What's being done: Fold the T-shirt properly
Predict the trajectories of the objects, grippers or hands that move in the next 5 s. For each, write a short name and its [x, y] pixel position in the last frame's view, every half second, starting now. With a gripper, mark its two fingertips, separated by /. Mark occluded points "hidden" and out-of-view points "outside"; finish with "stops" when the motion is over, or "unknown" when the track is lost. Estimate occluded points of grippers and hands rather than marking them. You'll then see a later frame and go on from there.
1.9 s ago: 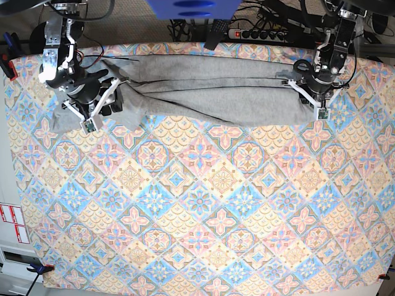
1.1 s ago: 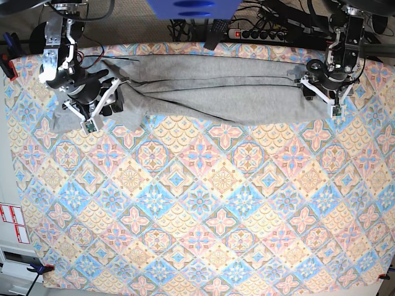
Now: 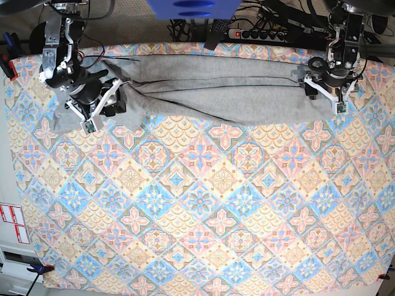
grey T-shirt with black lettering: [191, 91] [191, 91] [186, 91] [178, 91] [168, 91] [158, 91] [154, 91] stops
robot's left gripper: [321, 85]/[298, 87] [308, 85]/[297, 86] [288, 83]/[286, 83] [287, 98]/[285, 98] [243, 104]/[241, 104] [210, 92]/[208, 91] [199, 90]/[197, 89] [198, 91]/[195, 90] [196, 89]/[182, 82] [221, 99]/[203, 93] [208, 84]/[191, 78]
robot's right gripper: [124, 103]/[115, 105] [124, 102]/[115, 105] [124, 104]/[115, 106] [124, 103]/[115, 106] [109, 108]/[100, 110] [96, 109]/[87, 110] stops

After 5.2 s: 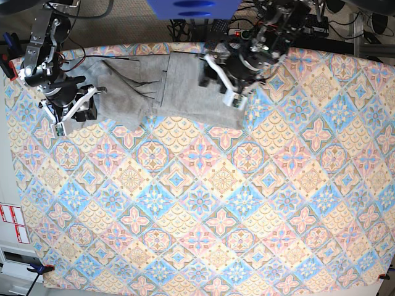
grey T-shirt with black lettering: [151, 91] [151, 91] [151, 91] [151, 91] [183, 95] [207, 98] [209, 98] [210, 98] [210, 98] [211, 98] [207, 99]
robot's left gripper: [221, 89]/[204, 82] [253, 89]/[236, 84] [250, 84]/[233, 80] [231, 82]/[228, 81] [279, 97]/[276, 97] [299, 95]/[296, 95] [298, 95]/[296, 95] [295, 95]/[293, 95] [295, 95]/[292, 95] [295, 95]/[293, 95] [294, 92]/[291, 92]
robot's right gripper: [96, 110]/[87, 111] [97, 110]/[88, 111] [97, 109]/[88, 110] [96, 109]/[88, 111] [108, 91]/[95, 94] [127, 104]/[114, 108] [129, 96]/[108, 101] [131, 103]/[110, 107] [141, 93]/[122, 99] [152, 91]/[143, 94] [131, 101]/[129, 101]

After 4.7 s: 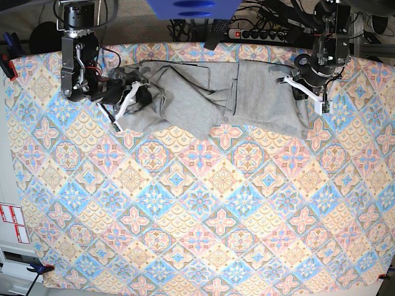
grey T-shirt with black lettering: [211, 98] [205, 100] [200, 102] [221, 103] [244, 102] [253, 99] [253, 97] [253, 97] [253, 97] [253, 97] [240, 106]
robot's left gripper: [296, 95]/[293, 95] [295, 95]/[289, 95] [306, 91]/[291, 92] [332, 89]/[317, 92] [330, 86]/[315, 89] [329, 85]/[315, 88] [328, 85]/[314, 87] [323, 83]/[313, 83] [279, 77]/[278, 77] [277, 72]/[276, 72] [293, 75]/[292, 75]
robot's right gripper: [146, 95]/[144, 96] [131, 101]/[129, 101] [129, 105]/[127, 105] [168, 108]/[166, 109] [216, 109]/[214, 112] [261, 95]/[261, 98] [258, 110]/[254, 124] [234, 116]/[231, 124] [221, 133]/[219, 139] [232, 117]/[230, 122] [210, 127]/[208, 132]

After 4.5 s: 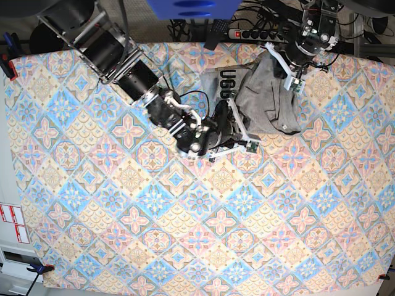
grey T-shirt with black lettering: [253, 97] [240, 106] [227, 115] [223, 118] [222, 118] [222, 116] [222, 115] [226, 116] [229, 117] [226, 118] [225, 118]
robot's left gripper: [277, 72]/[276, 72] [293, 75]/[292, 75] [290, 93]/[289, 93] [244, 123]/[243, 123] [221, 104]/[220, 104] [236, 78]/[235, 78] [249, 100]/[249, 100] [270, 101]/[269, 100] [271, 92]/[270, 92] [251, 98]/[250, 97] [239, 77]/[238, 77]
robot's right gripper: [232, 117]/[230, 122] [210, 127]/[208, 132] [192, 150]/[189, 155] [199, 157]/[196, 161] [202, 154]/[199, 159] [194, 144]/[191, 148] [194, 162]/[191, 167] [210, 127]/[209, 129] [217, 132]/[216, 134] [204, 158]/[203, 160] [194, 151]/[192, 152]

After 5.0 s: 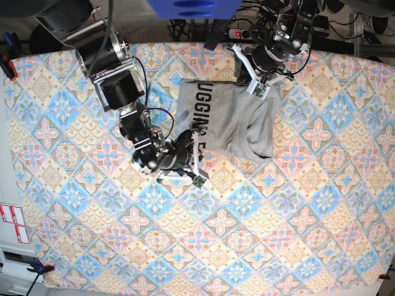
grey T-shirt with black lettering: [225, 118] [223, 119] [220, 122] [205, 126] [204, 128] [204, 128] [204, 128] [198, 131] [148, 146] [118, 156] [107, 158]
robot's left gripper: [239, 77]/[238, 77] [252, 87]/[251, 86] [252, 121]/[251, 121] [223, 140]/[223, 139] [284, 129]/[284, 129] [308, 107]/[308, 107] stops
robot's right gripper: [194, 151]/[192, 152] [174, 142]/[173, 144] [166, 111]/[164, 113] [163, 104]/[161, 106] [183, 100]/[181, 102] [222, 109]/[222, 110] [225, 100]/[225, 101] [214, 104]/[214, 104] [174, 121]/[173, 121] [135, 131]/[135, 131] [124, 134]/[124, 134]

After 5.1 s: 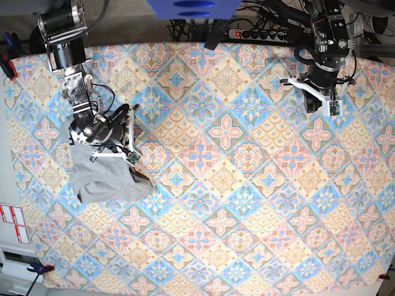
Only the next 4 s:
grey T-shirt with black lettering: [106, 158] [105, 158] [102, 172] stops
robot's left gripper: [306, 107]/[305, 107] [306, 102]/[305, 102] [306, 103]/[305, 103] [306, 102]/[305, 102] [310, 73]/[309, 73] [312, 37]/[311, 37] [306, 11]/[305, 10] [279, 3]/[278, 3] [261, 2]/[260, 2]
robot's right gripper: [127, 135]/[126, 136] [103, 120]/[103, 120] [103, 118]/[103, 118] [104, 111]/[104, 111] [84, 82]/[84, 82] [74, 30]/[74, 30] outside outside outside

